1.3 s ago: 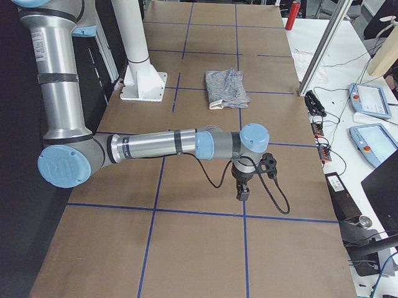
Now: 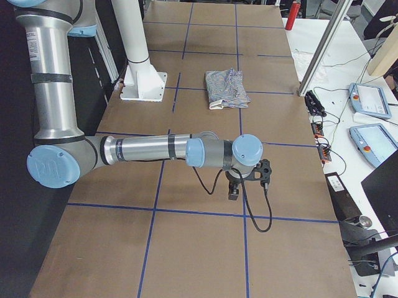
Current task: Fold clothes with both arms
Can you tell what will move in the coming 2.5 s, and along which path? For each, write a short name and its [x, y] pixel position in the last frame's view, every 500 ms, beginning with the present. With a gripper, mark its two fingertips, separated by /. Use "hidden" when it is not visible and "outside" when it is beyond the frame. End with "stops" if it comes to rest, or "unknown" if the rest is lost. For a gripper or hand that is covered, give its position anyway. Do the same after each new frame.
robot's right gripper: [232, 172]/[231, 194] [229, 188]/[226, 210] [230, 189]/[228, 211] [231, 188]/[229, 210] stops

